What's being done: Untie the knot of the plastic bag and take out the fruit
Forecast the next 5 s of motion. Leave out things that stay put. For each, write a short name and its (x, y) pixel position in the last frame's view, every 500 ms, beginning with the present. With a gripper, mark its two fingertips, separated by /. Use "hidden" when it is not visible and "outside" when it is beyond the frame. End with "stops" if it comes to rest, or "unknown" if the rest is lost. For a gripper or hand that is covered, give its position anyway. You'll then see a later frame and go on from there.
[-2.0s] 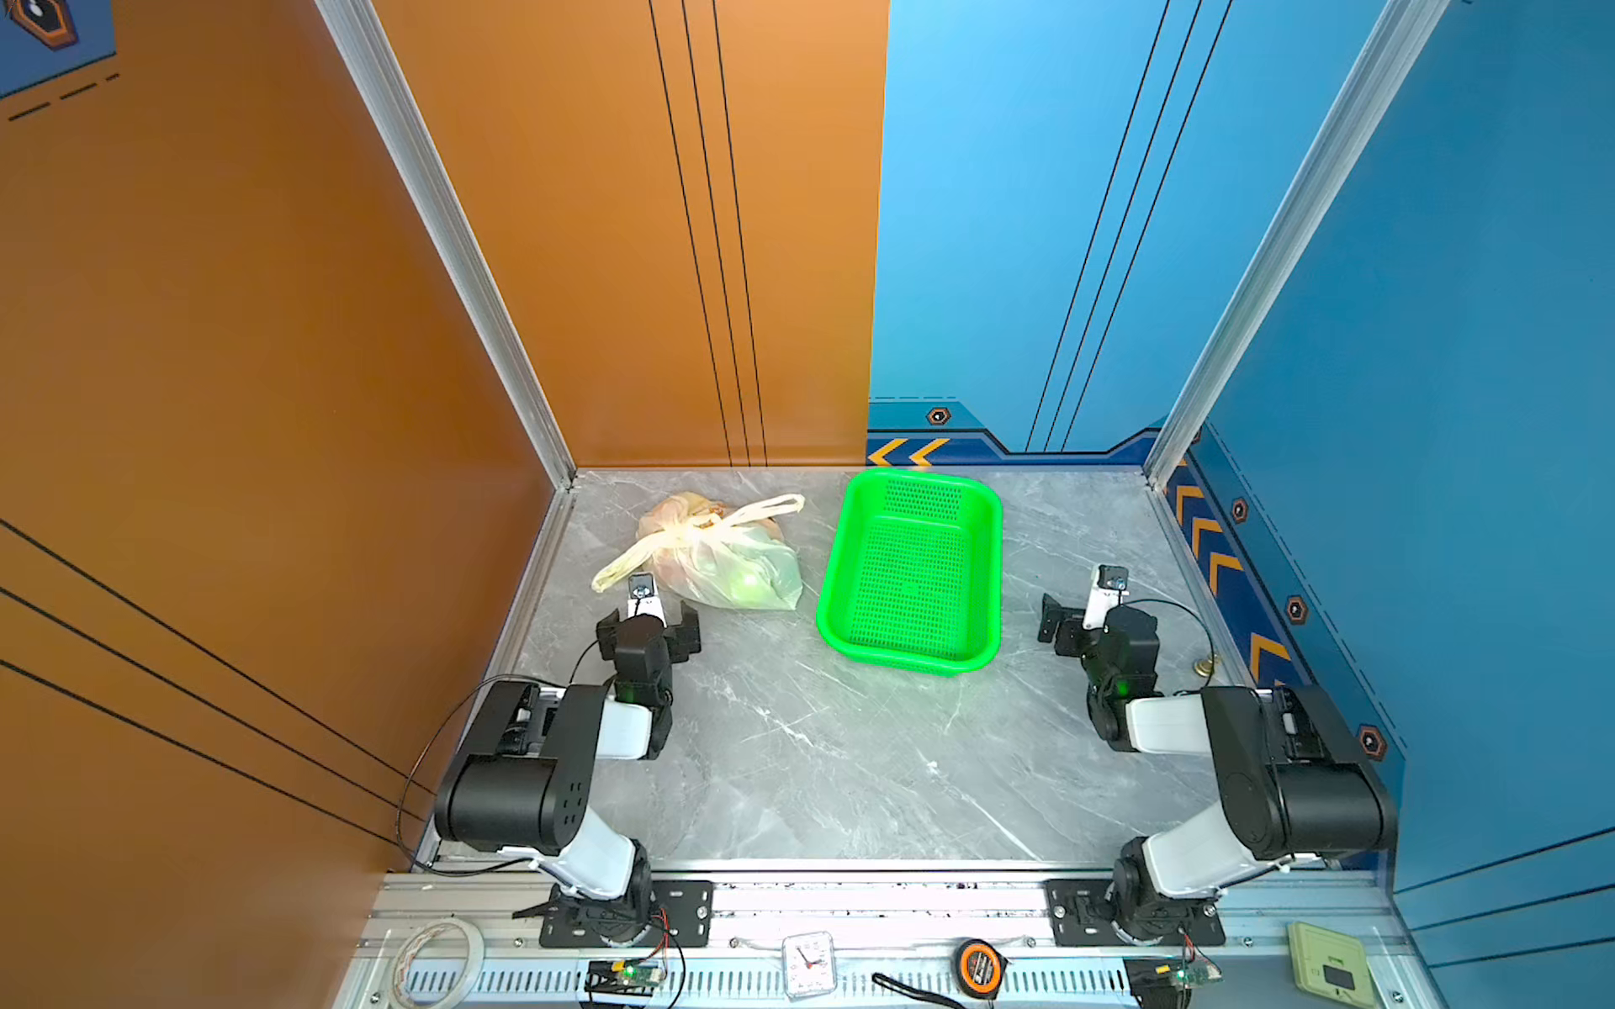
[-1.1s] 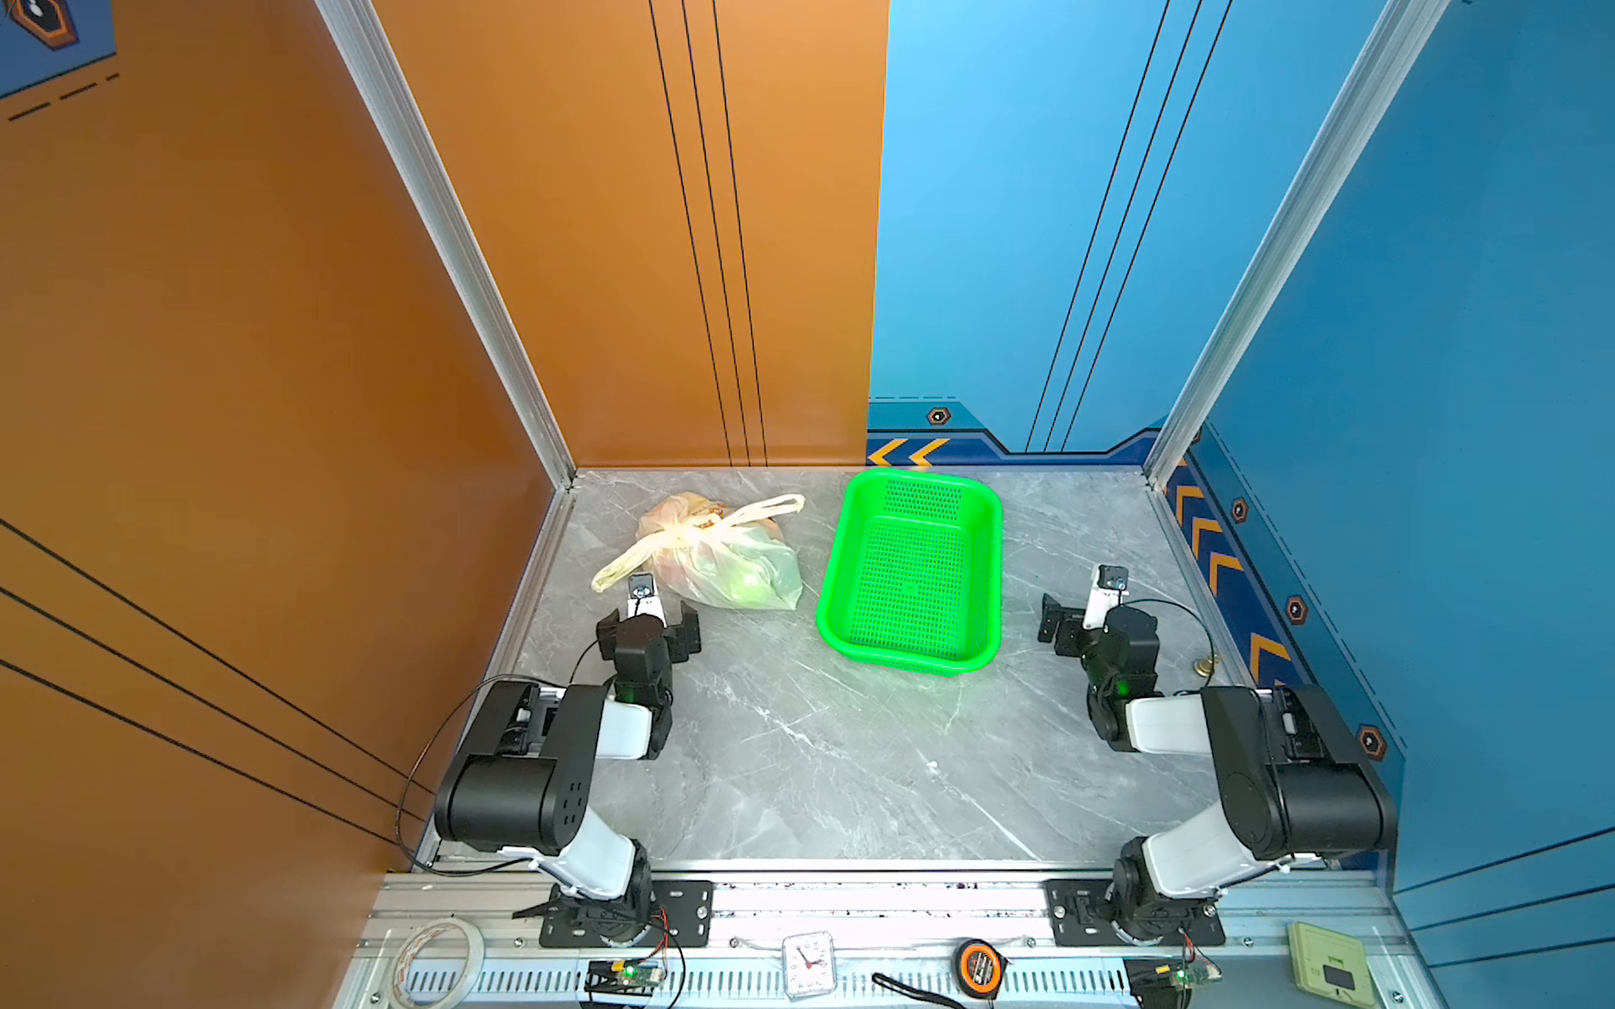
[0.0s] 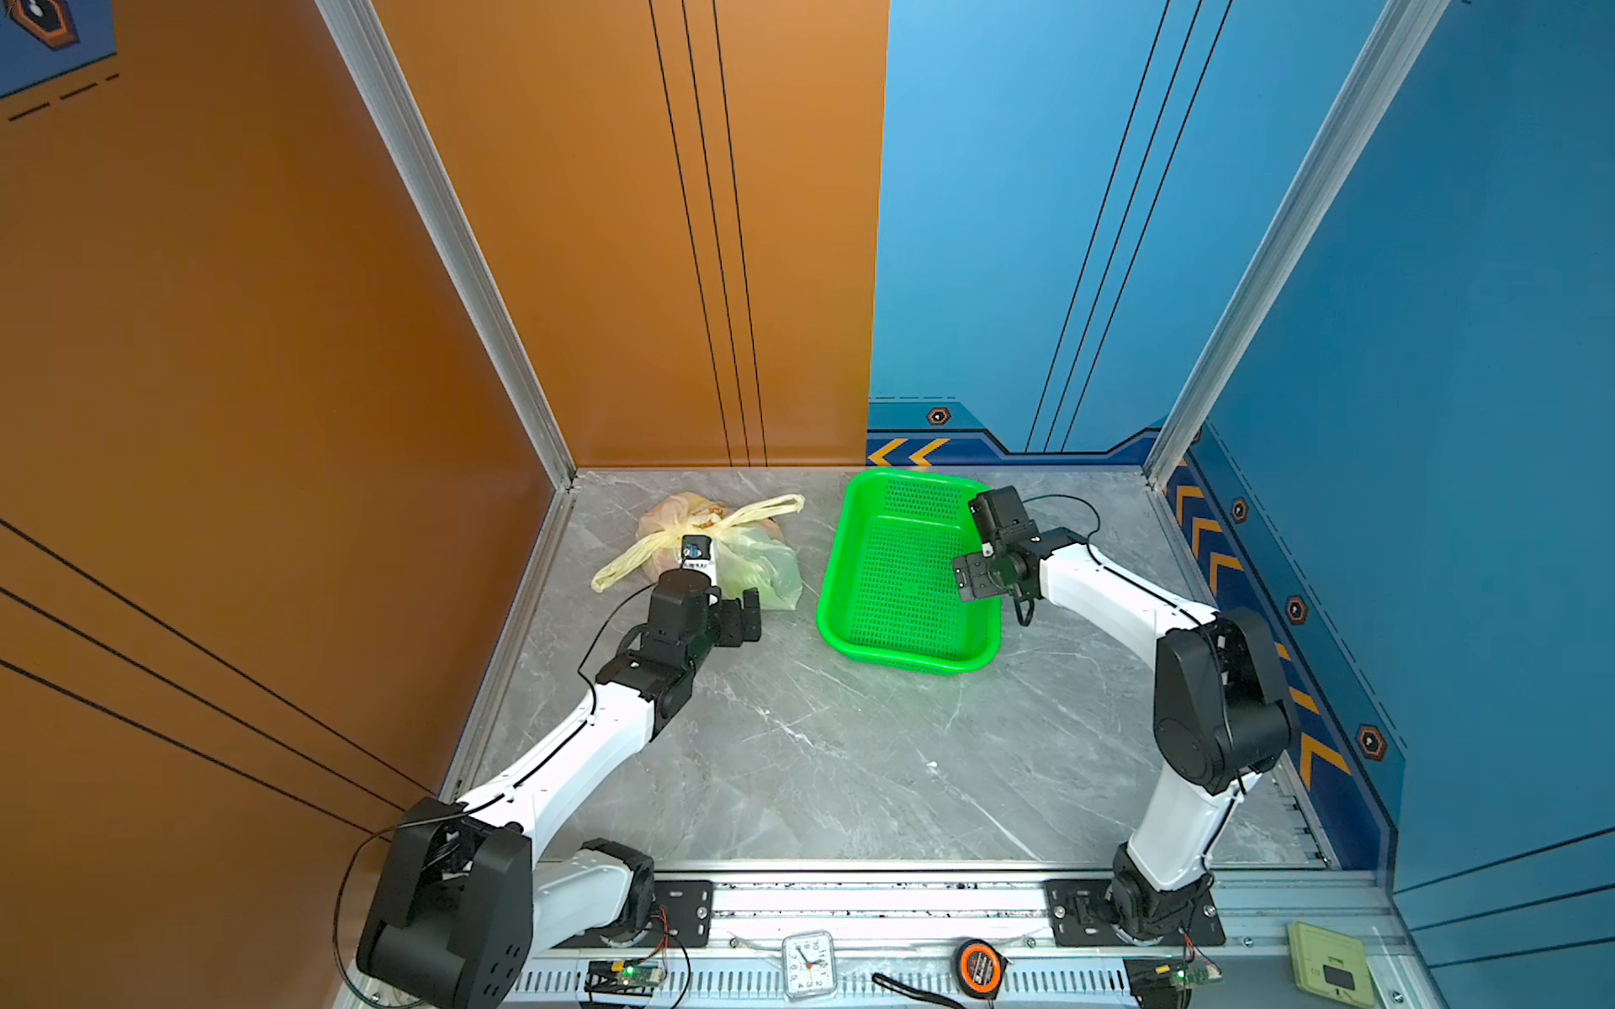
green plastic basket: (911, 570) (957, 572) (966, 573) (972, 570) (991, 563) (1053, 546) (1088, 538) (1107, 537) stops
robot's left gripper: (695, 591)/(756, 593) (701, 600)/(762, 600) (716, 608)/(774, 607) (725, 622)/(780, 618) (725, 620)/(779, 616) (731, 621)/(784, 617) (732, 621)/(784, 617) (733, 620)/(786, 616) (725, 618)/(778, 611) (682, 532)/(733, 515) (693, 533)/(730, 518)
robot's right gripper: (969, 577)/(1029, 565) (1032, 575)/(1095, 566) (953, 560)/(1015, 547) (872, 591)/(910, 583) (903, 586)/(916, 584) (971, 568)/(979, 566) (1007, 559)/(1015, 557) (1027, 555)/(1034, 553) (1017, 564)/(1051, 555) (974, 521)/(1034, 508) (967, 551)/(1030, 537)

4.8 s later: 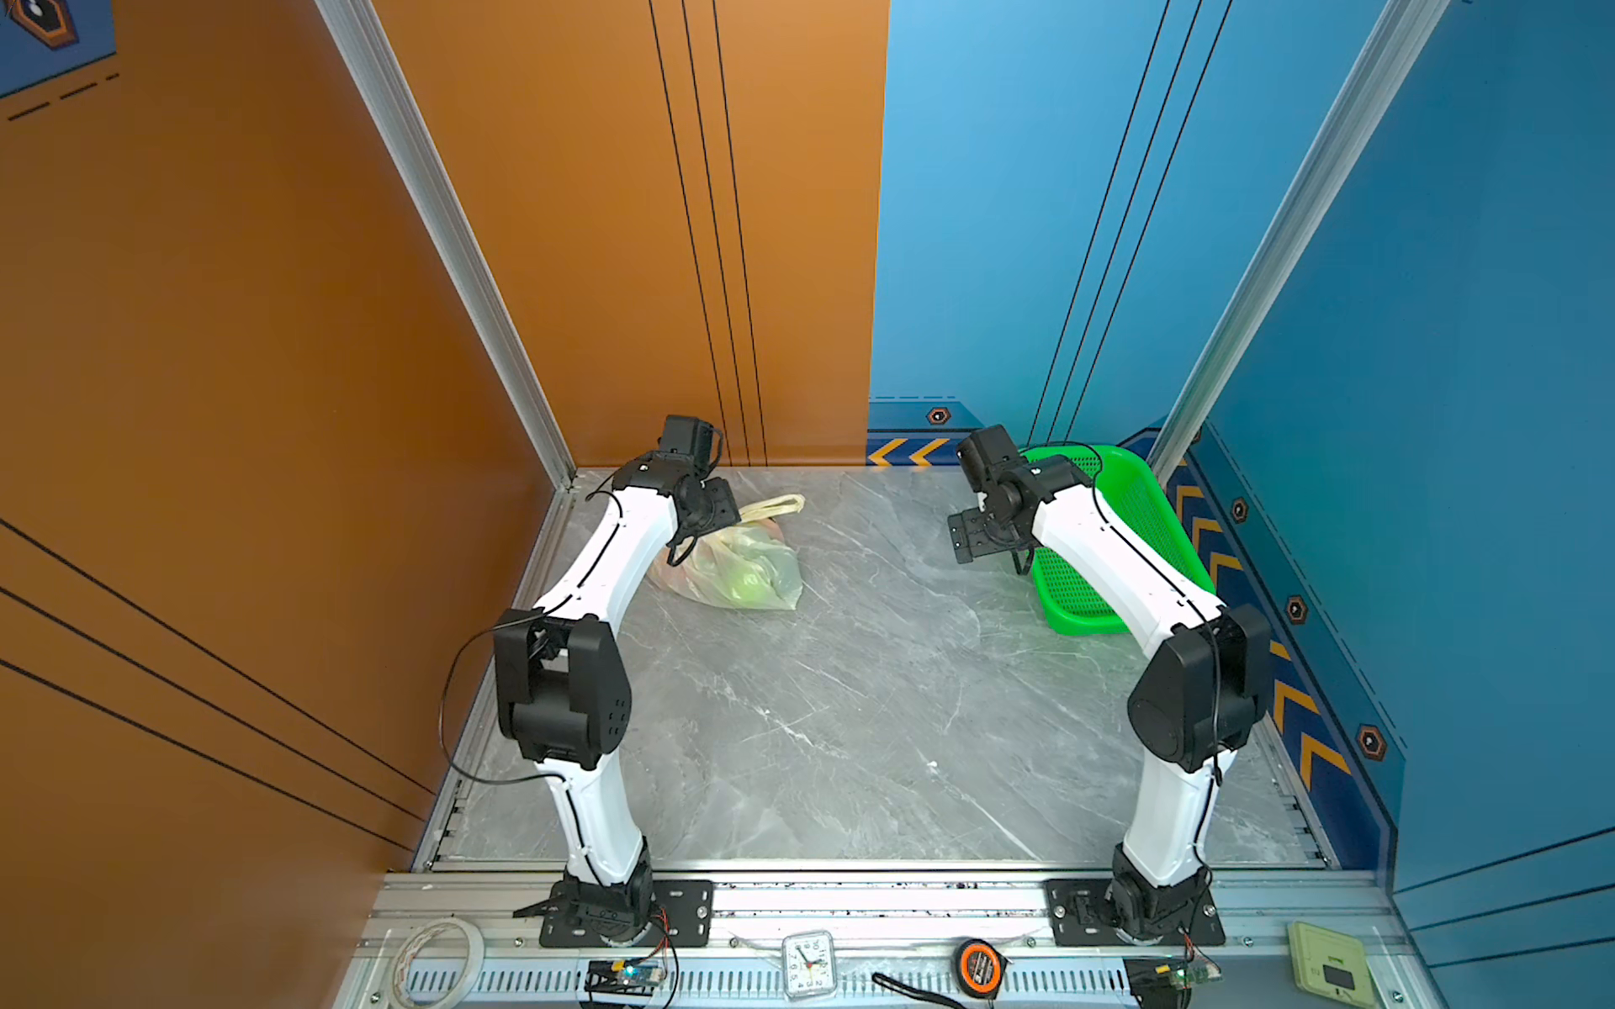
yellowish plastic bag of fruit: (717, 552) (724, 555) (724, 555) (755, 578) (841, 639) (868, 659) (864, 651) (852, 633) stops
robot's left gripper: (689, 526)/(728, 512) (693, 545)/(730, 528) (705, 535)/(706, 535) (744, 567)/(745, 567) (833, 618)/(834, 617) (858, 638)/(881, 622) (777, 587)/(819, 564) (745, 588)/(791, 571) (763, 586)/(802, 583) (786, 593)/(821, 583) (803, 600)/(836, 588)
robot's right gripper: (969, 545)/(1032, 531) (965, 550)/(1028, 537) (960, 550)/(1024, 536) (966, 568)/(1031, 552) (1003, 607)/(1072, 596) (980, 659)/(1043, 649) (903, 737)/(956, 696) (915, 684)/(973, 655) (913, 653)/(971, 626) (889, 627)/(946, 603) (881, 625)/(937, 602)

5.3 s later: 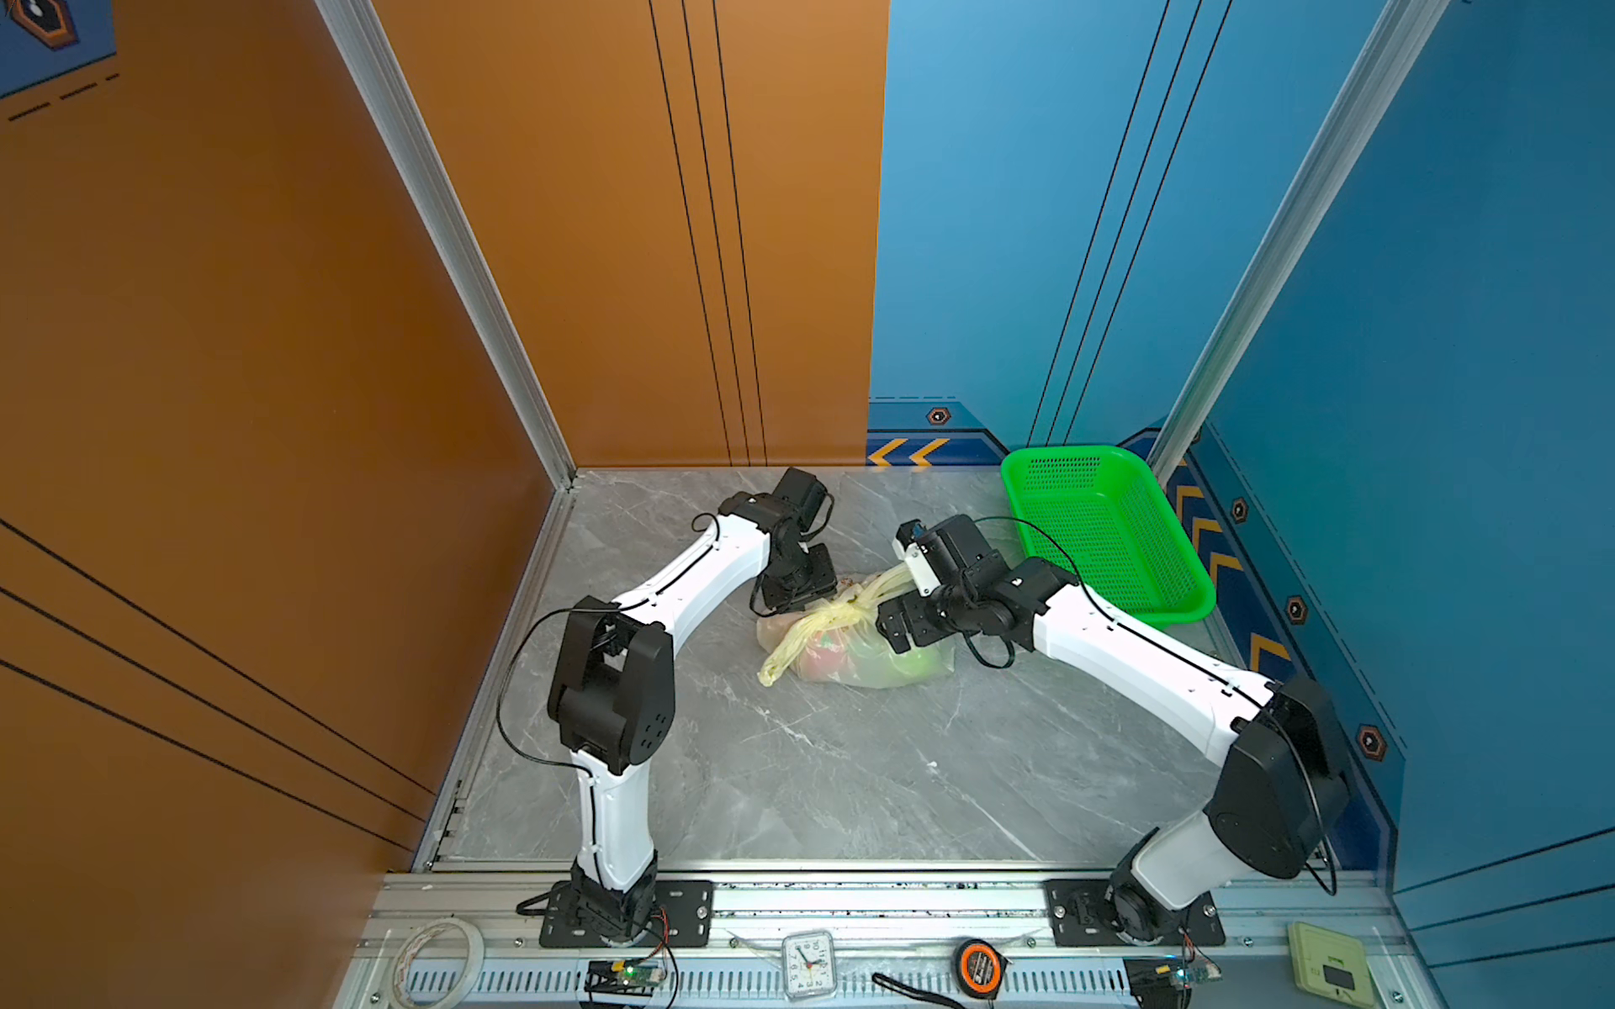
robot's left gripper: (808, 606)/(833, 596) (823, 603)/(824, 603) (822, 596)/(823, 595) (820, 590)/(821, 590) (808, 588)/(809, 587) (765, 610)/(767, 609) (763, 607)/(764, 607) (766, 605)/(767, 604) (767, 605)/(768, 604) (765, 606)/(766, 605) (747, 616)/(765, 606)
robot's right gripper: (881, 626)/(936, 602) (865, 632)/(918, 606) (864, 621)/(893, 604) (861, 619)/(878, 608) (882, 618)/(883, 617) (967, 634)/(968, 634) (935, 605)/(975, 593) (885, 615)/(919, 593) (897, 608)/(920, 592) (920, 595)/(921, 595) (982, 610)/(983, 610)

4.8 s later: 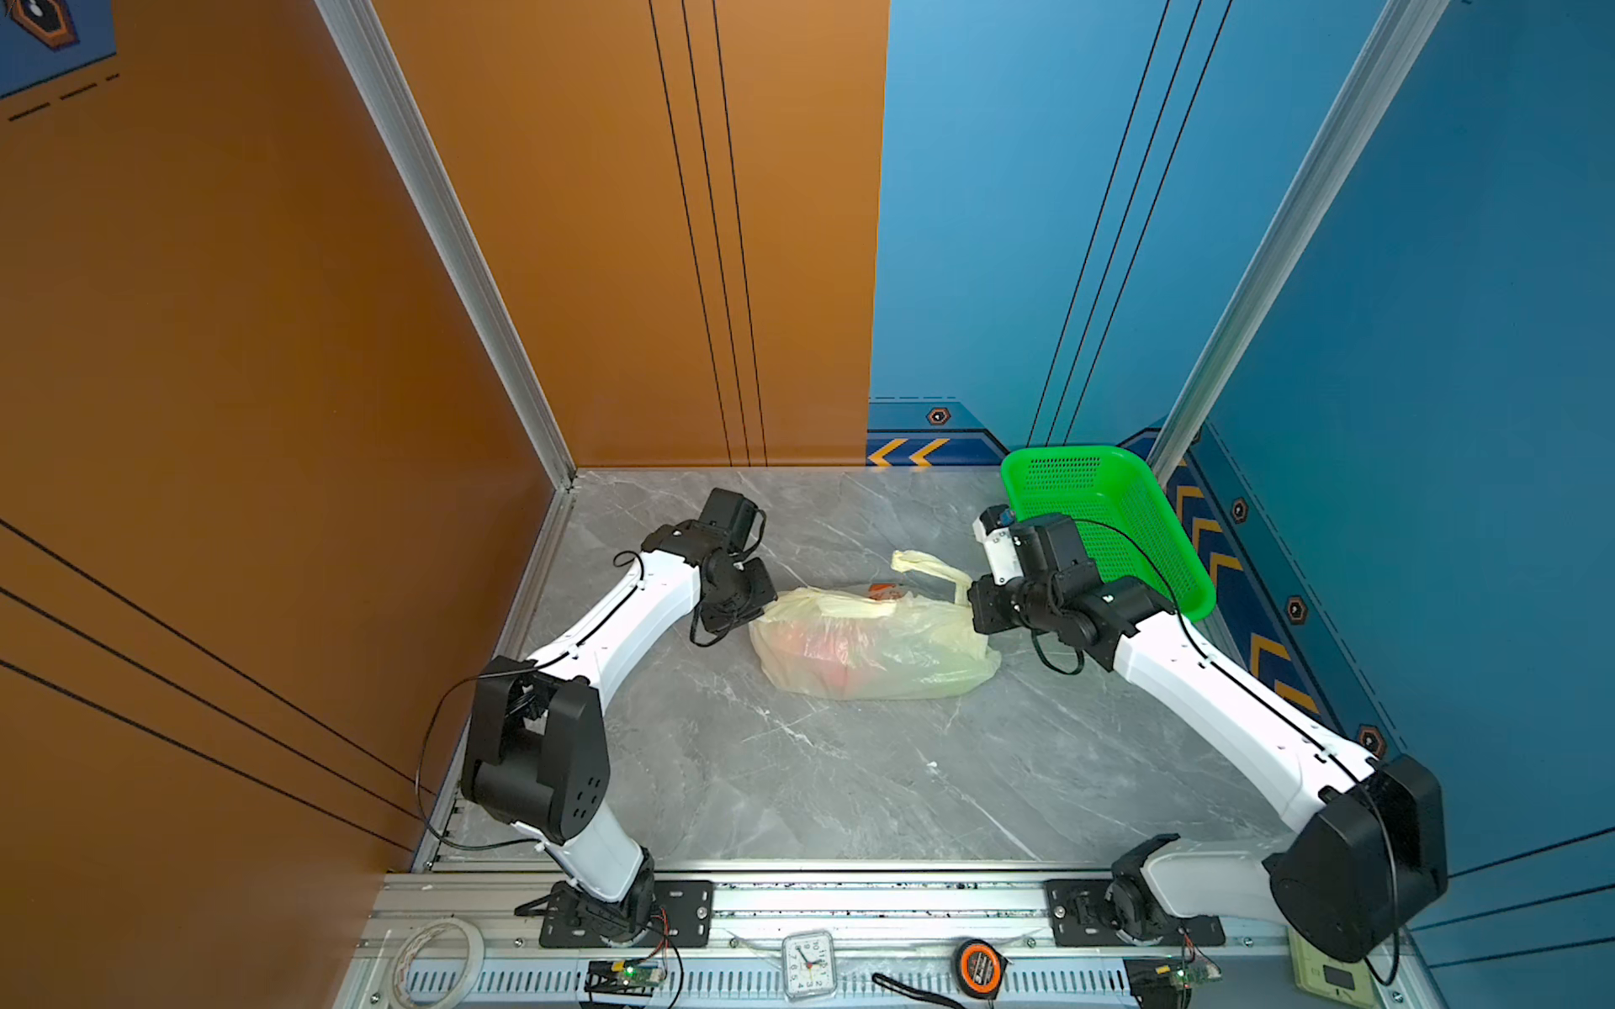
robot's left gripper: (758, 611)/(759, 611) (733, 580)/(790, 555) (829, 571)/(891, 573) (809, 601)/(871, 616) (780, 597)/(799, 604) (812, 594)/(812, 594) (824, 594)/(826, 595) (826, 592)/(827, 592) (823, 596)/(825, 596) (804, 601)/(871, 611) (791, 617)/(852, 625)
robot's right gripper: (970, 595)/(971, 595) (989, 600)/(990, 600) (985, 617)/(986, 617) (990, 629)/(991, 629) (991, 650)/(992, 650) (969, 668)/(1006, 656) (933, 564)/(984, 534) (868, 628)/(907, 588) (887, 601)/(888, 600) (895, 572)/(896, 572) (921, 562)/(922, 562)

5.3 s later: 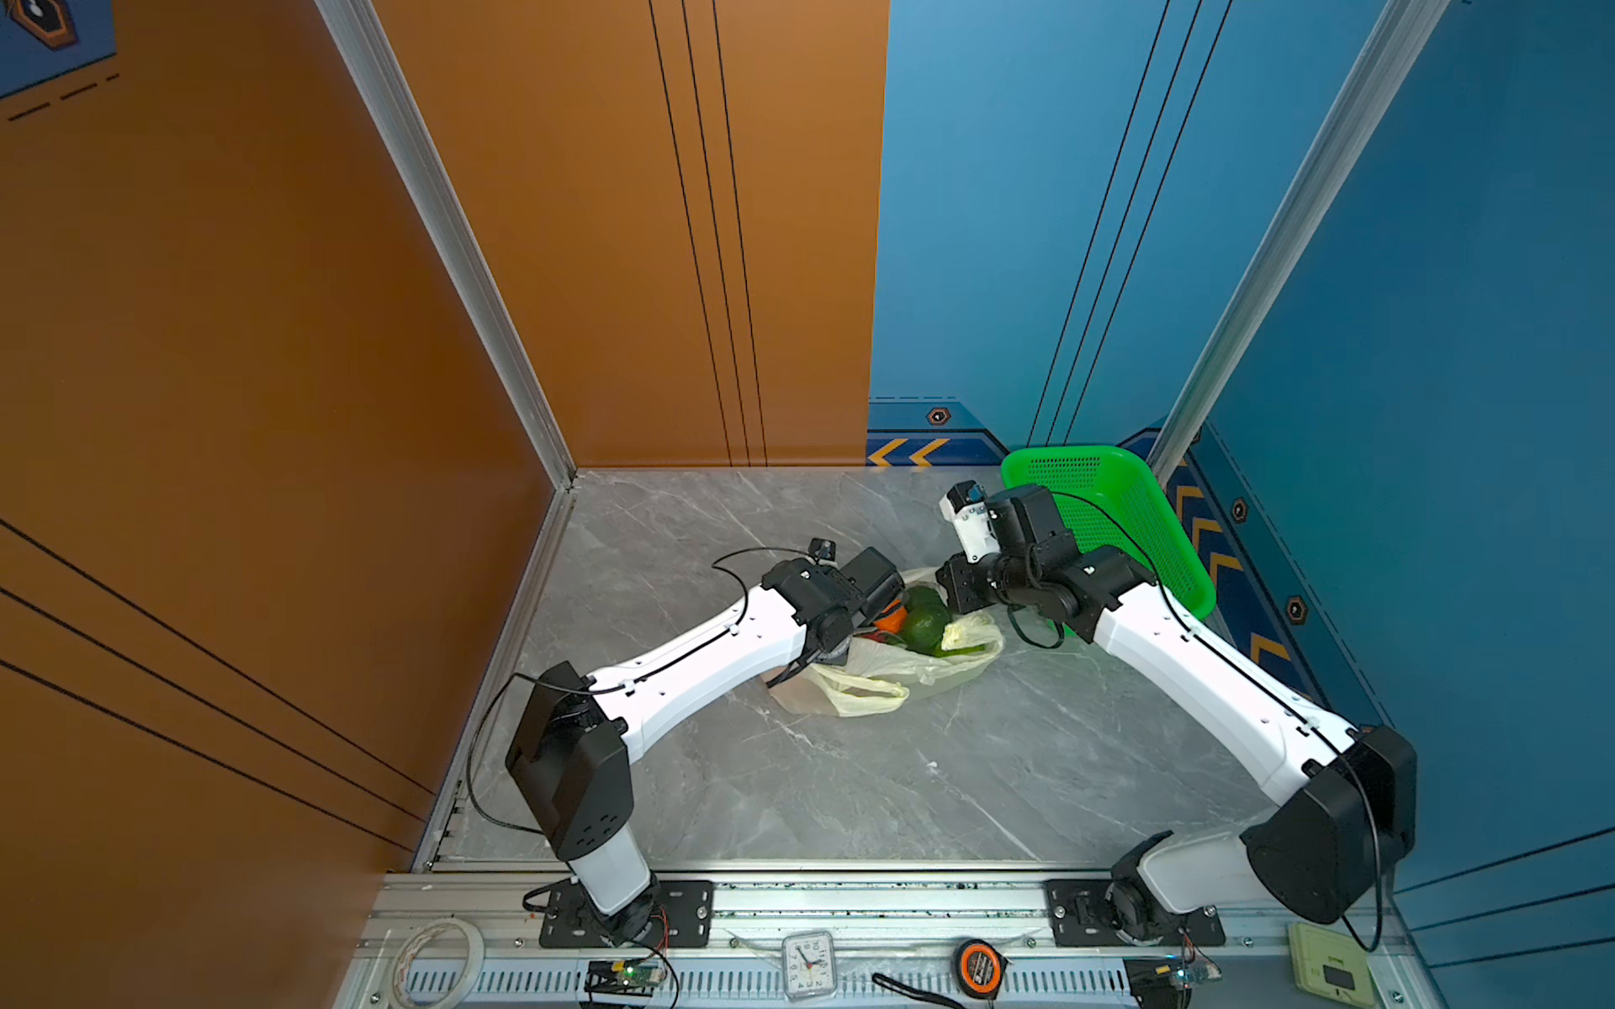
robot's left gripper: (785, 631)/(809, 636) (798, 583)/(799, 583) (811, 587)/(812, 587) (805, 594)/(806, 594) (803, 579)/(805, 579) (794, 570)/(795, 570) (797, 589)/(799, 589) (805, 589)/(806, 589) (805, 593)/(806, 593) (773, 596)/(838, 592) (801, 630)/(871, 623)
robot's right gripper: (940, 575)/(941, 575) (964, 584)/(965, 584) (946, 571)/(986, 561) (887, 642)/(919, 604) (853, 686)/(880, 642) (829, 769)/(849, 724) (862, 683)/(891, 641) (880, 616)/(921, 571) (892, 621)/(914, 591) (907, 568)/(908, 568) (902, 569)/(903, 568)

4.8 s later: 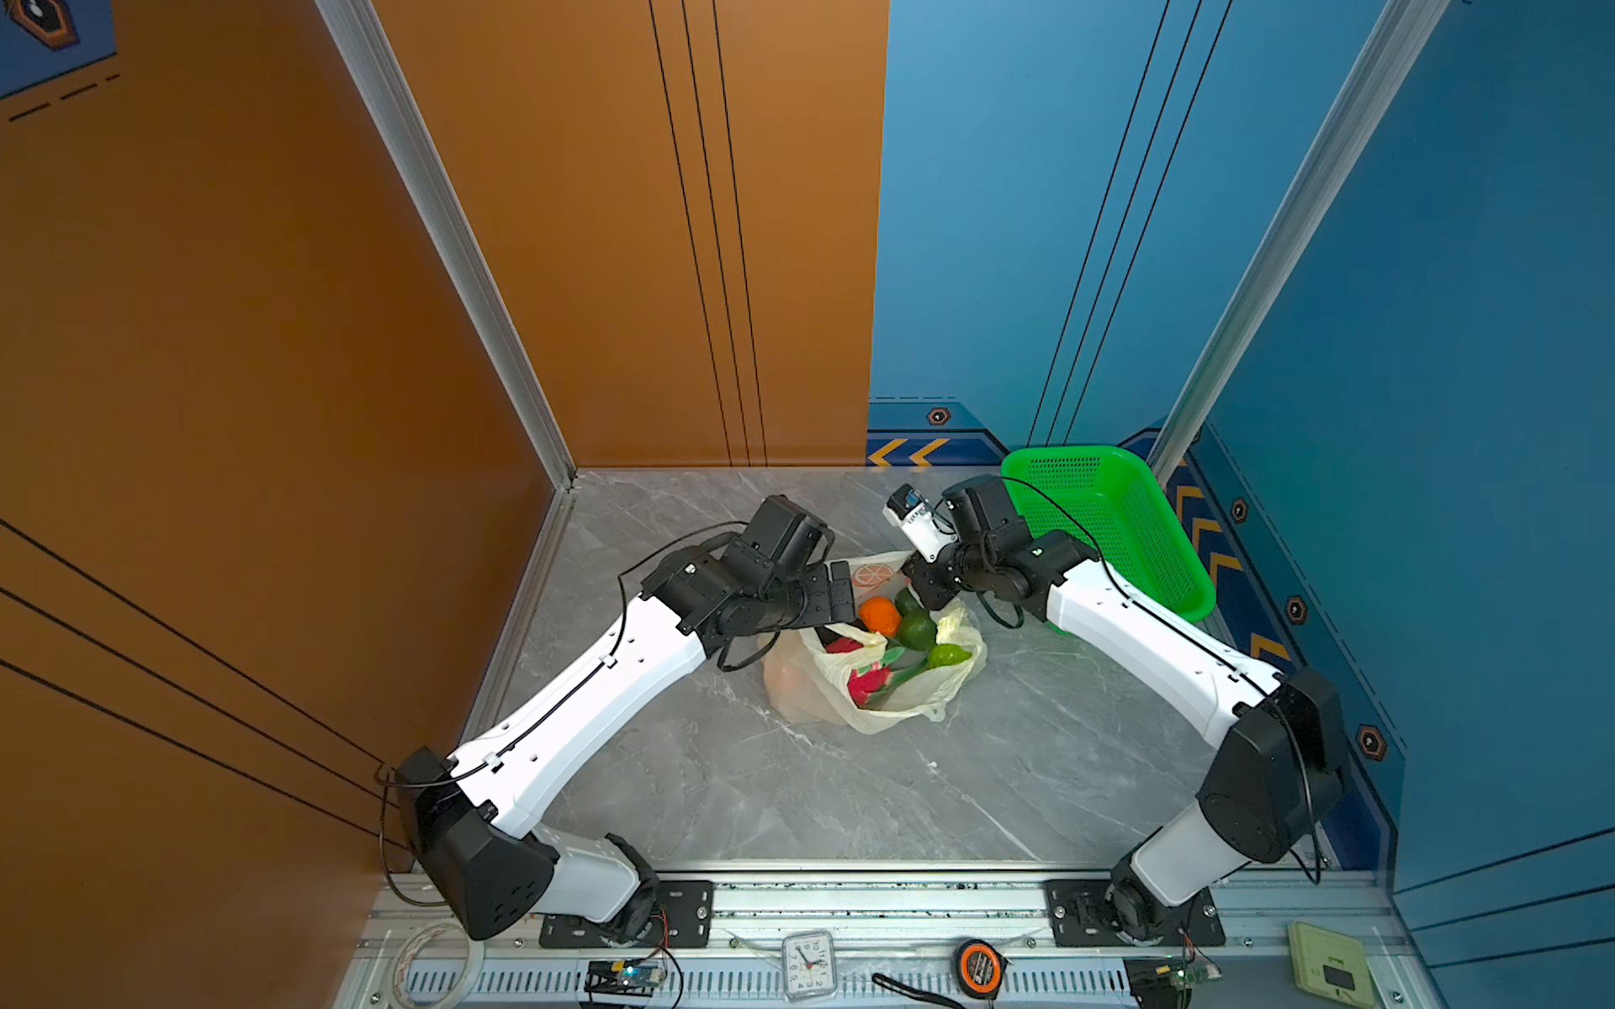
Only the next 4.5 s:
yellowish plastic bag of fruit: (871, 648) (872, 646) (879, 648) (883, 648) (883, 648) (889, 654) (898, 656) stops
robot's left gripper: (783, 605)/(852, 595) (799, 650)/(865, 643) (795, 657)/(796, 657) (806, 656)/(807, 656) (814, 660)/(815, 660) (823, 677)/(824, 677) (830, 692)/(831, 692) (818, 703)/(819, 703) stops
robot's right gripper: (904, 568)/(905, 567) (902, 567)/(902, 567) (917, 580)/(918, 579) (919, 561)/(965, 536) (914, 624)/(977, 591) (925, 659)/(975, 623) (991, 595)/(993, 594) (1028, 614)/(1029, 614) (1024, 689)/(1025, 689) (1017, 673)/(1054, 677)

